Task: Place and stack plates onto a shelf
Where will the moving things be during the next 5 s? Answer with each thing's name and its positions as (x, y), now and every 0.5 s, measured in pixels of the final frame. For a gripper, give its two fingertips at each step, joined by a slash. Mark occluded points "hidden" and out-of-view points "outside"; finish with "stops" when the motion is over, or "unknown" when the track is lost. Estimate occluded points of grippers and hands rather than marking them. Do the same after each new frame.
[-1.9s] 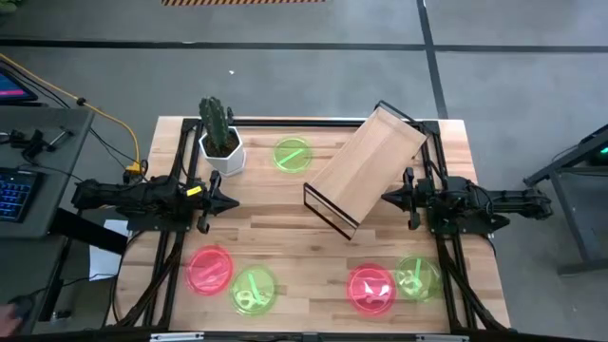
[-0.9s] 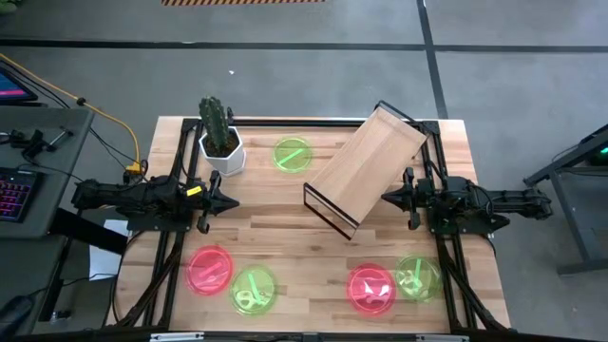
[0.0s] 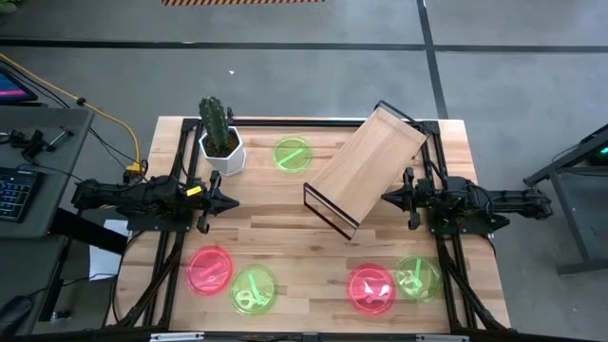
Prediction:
pink translucent plate: (371, 289) (371, 289) (371, 289) (371, 289) (371, 289) (371, 289) (371, 289) (369, 291) (362, 296) (357, 299) (357, 300)
robot's right gripper: (381, 197)/(381, 197) (381, 197)/(381, 197) (381, 197)/(381, 197) (412, 158)/(412, 158) (382, 220)/(382, 220) (390, 272)/(393, 268) (379, 271)/(385, 264) (382, 272)/(383, 270) (370, 275)/(370, 275) (377, 272)/(378, 272) (362, 273)/(368, 267)

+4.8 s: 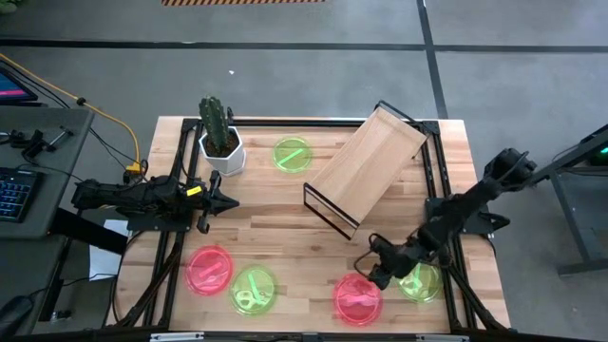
pink translucent plate: (357, 299) (356, 301) (352, 302) (338, 302) (324, 271) (328, 220) (328, 221) (312, 236) (297, 249) (293, 247) (274, 235)
wooden shelf with black frame: (366, 168) (366, 168) (366, 168) (366, 168) (373, 164) (390, 157) (398, 157) (391, 162) (384, 167) (383, 168) (375, 167)
robot's right gripper: (367, 278)/(372, 274) (361, 286)/(364, 279) (361, 279)/(361, 278) (346, 282)/(346, 282) (325, 261)/(325, 261) (347, 176)/(347, 176) (334, 191)/(334, 191) (317, 201)/(317, 201) (303, 215)/(303, 215) (300, 215)/(300, 215) (278, 205)/(278, 205)

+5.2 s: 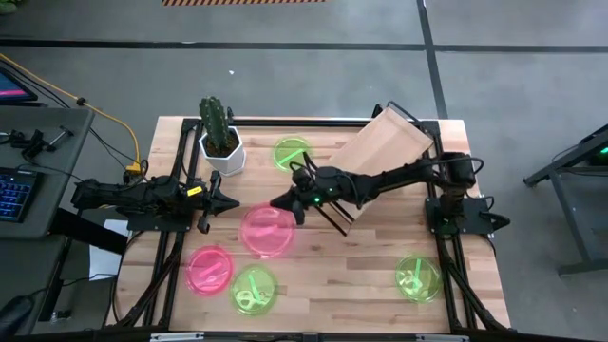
pink translucent plate: (267, 230) (283, 202) (302, 178) (336, 164) (369, 150) (389, 141) stops
robot's right gripper: (272, 205)/(272, 205) (276, 217)/(276, 217) (324, 141)/(324, 141) (422, 124)/(422, 124) (417, 138)/(417, 138) (414, 138)/(415, 138) (409, 132)/(418, 136) (400, 191)/(406, 186) (392, 228)/(392, 227) (386, 215)/(386, 215) (381, 203)/(381, 203)

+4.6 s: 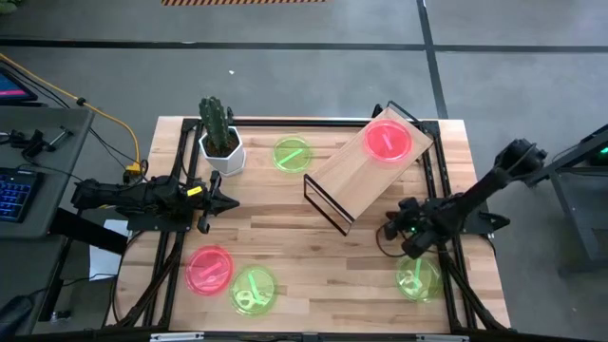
robot's right gripper: (386, 213)/(386, 213) (379, 201)/(379, 201) (377, 192)/(377, 192) (375, 188)/(375, 188) (373, 186)/(373, 186) (364, 185)/(364, 185) (363, 188)/(363, 188) (359, 199)/(359, 199) (377, 208)/(377, 208) (388, 239)/(388, 239) (379, 251)/(379, 251)

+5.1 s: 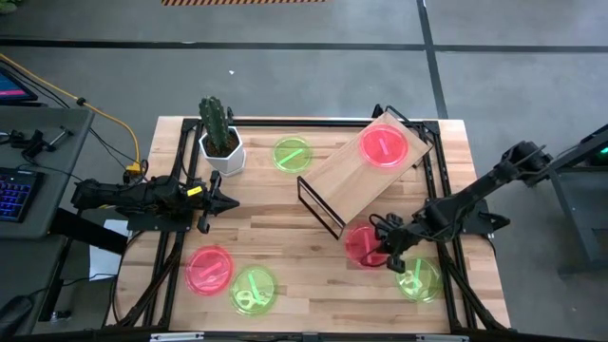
pink translucent plate: (367, 245) (367, 245) (367, 245) (364, 251) (361, 257) (361, 261) (357, 272) (347, 267) (347, 249) (387, 240) (388, 234)
robot's right gripper: (378, 251)/(378, 251) (388, 234)/(388, 234) (384, 228)/(387, 226) (379, 235)/(385, 231) (380, 240)/(380, 240) (380, 247)/(380, 247) (376, 257)/(376, 257) (369, 247)/(369, 247) (359, 219)/(359, 219) (363, 199)/(363, 199) (370, 214)/(370, 214)

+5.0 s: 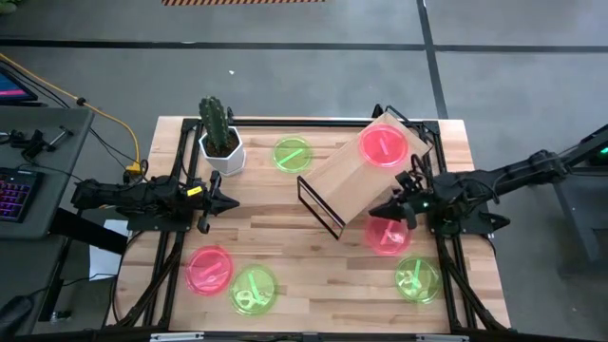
pink translucent plate: (388, 234) (388, 233) (387, 233) (383, 235) (379, 238) (374, 240) (378, 247) (381, 258) (382, 260) stops
robot's right gripper: (370, 214)/(370, 214) (391, 241)/(391, 241) (392, 237)/(397, 235) (402, 229)/(414, 227) (396, 228)/(407, 227) (394, 233)/(395, 233) (398, 236)/(398, 236) (398, 242)/(398, 242) stops

